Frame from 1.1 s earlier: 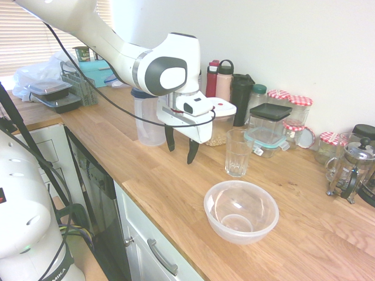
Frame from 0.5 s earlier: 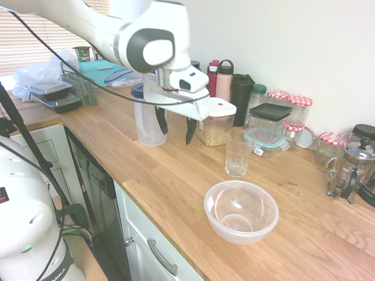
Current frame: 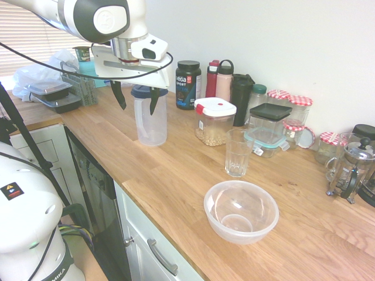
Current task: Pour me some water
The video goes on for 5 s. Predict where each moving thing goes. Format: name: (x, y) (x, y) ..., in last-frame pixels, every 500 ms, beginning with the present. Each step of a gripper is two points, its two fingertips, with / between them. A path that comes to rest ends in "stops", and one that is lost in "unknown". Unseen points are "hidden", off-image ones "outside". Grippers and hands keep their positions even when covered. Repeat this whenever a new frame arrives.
clear plastic pitcher with blue lid: (150, 115) (150, 115) (150, 115) (150, 115) (151, 115) (153, 111) (159, 99) (182, 93) (232, 97) (262, 111) (275, 130)
gripper: (151, 110)/(126, 106) (147, 107)/(123, 103) (150, 110)/(127, 107) (154, 113)/(135, 111) (151, 115)/(141, 113) (147, 113)/(145, 113) (147, 95)/(144, 95) (177, 90)/(173, 90) (243, 96)/(238, 96) (305, 106)/(301, 107) (314, 113)/(311, 114)

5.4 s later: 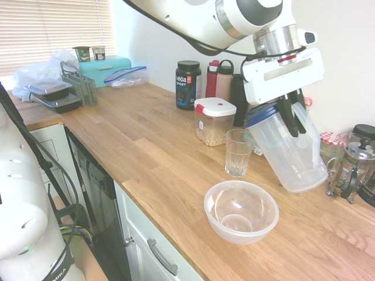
clear plastic pitcher with blue lid: (286, 146) (287, 152) (286, 154) (284, 154) (287, 116) (222, 63) (184, 97) (161, 115) (150, 115) (150, 117) (152, 118)
gripper: (299, 128)/(296, 130) (299, 132)/(296, 134) (293, 134)/(291, 135) (293, 134)/(290, 135) (303, 93)/(299, 95) (241, 51)/(235, 51) (173, 93)/(169, 93) (149, 114)/(146, 114) (140, 112)/(137, 111) (141, 114)/(139, 113) (142, 114)/(139, 113)

